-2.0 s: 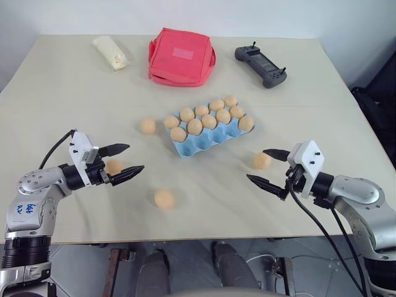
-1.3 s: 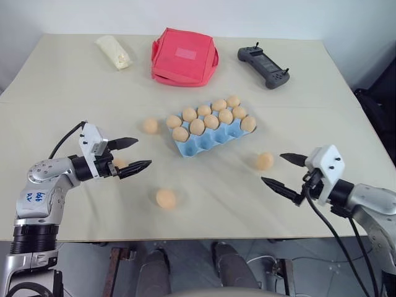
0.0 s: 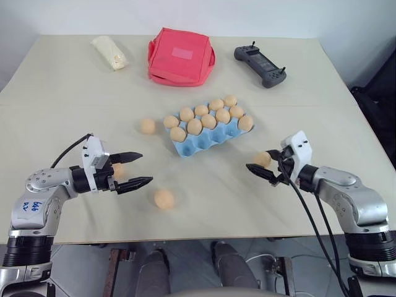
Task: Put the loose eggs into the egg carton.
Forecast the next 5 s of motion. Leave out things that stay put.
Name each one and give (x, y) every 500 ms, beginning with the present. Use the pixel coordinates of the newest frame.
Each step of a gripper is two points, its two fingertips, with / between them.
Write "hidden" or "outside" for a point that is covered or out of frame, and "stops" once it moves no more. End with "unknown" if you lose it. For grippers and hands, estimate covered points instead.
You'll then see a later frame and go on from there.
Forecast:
brown egg: (262, 160) (252, 146) (240, 128) (228, 118) (225, 124) (223, 127) stops
brown egg: (164, 199) (163, 199) (161, 200) (160, 201) (158, 201) (157, 202) (157, 202) (157, 201) (157, 201) (157, 200) (157, 189)
brown egg: (114, 170) (113, 170) (111, 171) (109, 172) (107, 173) (106, 173) (106, 174) (106, 173) (105, 173) (106, 172) (108, 171)
brown egg: (147, 126) (146, 126) (144, 127) (141, 127) stops
blue egg carton: (209, 128) (207, 128) (205, 128) (202, 128) stops
left gripper: (143, 155)/(153, 178) (140, 156)/(152, 178) (138, 156)/(151, 178) (136, 156)/(150, 178) (135, 155)/(149, 177) (130, 154)/(145, 176) (124, 160)/(140, 181) (135, 171)/(152, 191) (146, 181)/(164, 200) (155, 186)/(173, 204) (161, 180)/(174, 192)
right gripper: (265, 152)/(246, 165) (255, 139)/(238, 151) (243, 124)/(228, 134) (233, 113)/(218, 122) (237, 118)/(223, 135) (248, 137)/(235, 159) (257, 144)/(245, 166) (249, 147)/(240, 171) (240, 150)/(235, 176) stops

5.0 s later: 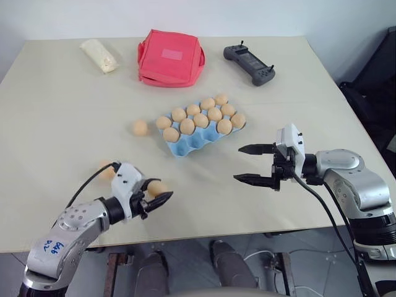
brown egg: (225, 127) (229, 127) (231, 128) (234, 128) (237, 128) stops
brown egg: (157, 189) (175, 154) (196, 140) (212, 126) (215, 123) (209, 140) stops
brown egg: (108, 171) (112, 168) (115, 168) (117, 168) (120, 166) stops
brown egg: (140, 128) (146, 127) (149, 126) (152, 126) (155, 125) stops
blue egg carton: (201, 127) (206, 127) (209, 127) (212, 127) (215, 127) stops
left gripper: (161, 180)/(174, 192) (178, 145)/(192, 157) (198, 131)/(211, 143) (214, 118)/(226, 129) (218, 109)/(233, 120) (213, 108)/(233, 123) (209, 116)/(226, 132) (208, 117)/(224, 136) (208, 123)/(220, 138) (211, 126)/(216, 133) (207, 118)/(216, 131)
right gripper: (238, 150)/(233, 176) (244, 149)/(237, 175) (246, 149)/(238, 175) (248, 150)/(239, 176) (249, 149)/(239, 174) stops

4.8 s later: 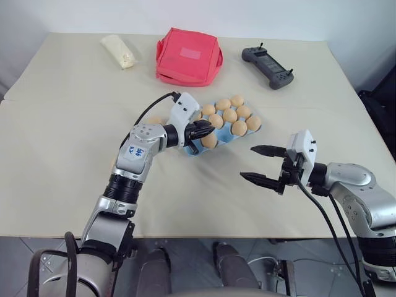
brown egg: (209, 140) (209, 140) (209, 139) (209, 139) (207, 139) (208, 139) (208, 139) (208, 137) (207, 135) (206, 132) (212, 132)
left gripper: (212, 123)/(215, 128) (201, 111)/(216, 135) (208, 116)/(218, 140) (209, 119)/(218, 143) (213, 126)/(217, 132) (208, 121)/(214, 137) (203, 117)/(212, 143) (203, 120)/(211, 142) (202, 123)/(210, 140) (201, 125)/(209, 138) (206, 120)/(216, 135)

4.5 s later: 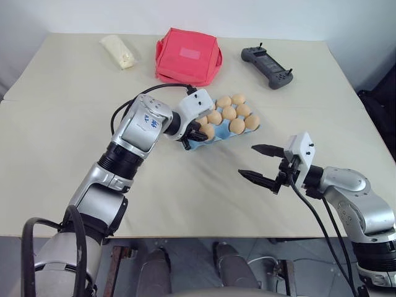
brown egg: (206, 132) (212, 132) (217, 132) (222, 131) (219, 131) (217, 131) stops
brown egg: hidden hidden hidden hidden (118, 166) (117, 166) (114, 167) (115, 162) (128, 151) (158, 144) (154, 147)
left gripper: (201, 125)/(209, 138) (206, 120)/(216, 135) (211, 116)/(224, 132) (210, 117)/(224, 136) (175, 136)/(189, 154) (125, 152)/(144, 167) (103, 154)/(126, 165) (103, 159)/(121, 165) (114, 151)/(121, 154) (124, 146)/(127, 148) (121, 145)/(136, 153)

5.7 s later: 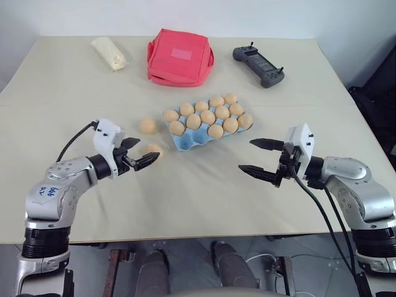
brown egg: (155, 152) (152, 153) (152, 155) (157, 141) (195, 125) (202, 135) stops
left gripper: (140, 140)/(160, 153) (154, 137)/(171, 150) (154, 144)/(169, 156) (167, 135)/(176, 142) (204, 119)/(212, 127) (207, 118)/(220, 135) (175, 110)/(189, 131) (113, 137)/(132, 149) (116, 126)/(137, 137) (138, 115)/(156, 126) (144, 114)/(159, 123)

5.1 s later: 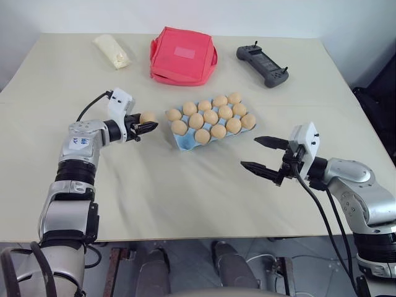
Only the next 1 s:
brown egg: (148, 119) (158, 118) (184, 127)
left gripper: (145, 114)/(158, 123) (157, 112)/(170, 126) (184, 121)/(196, 135)
right gripper: (254, 139)/(240, 162) (255, 145)/(243, 168) (258, 146)/(246, 168)

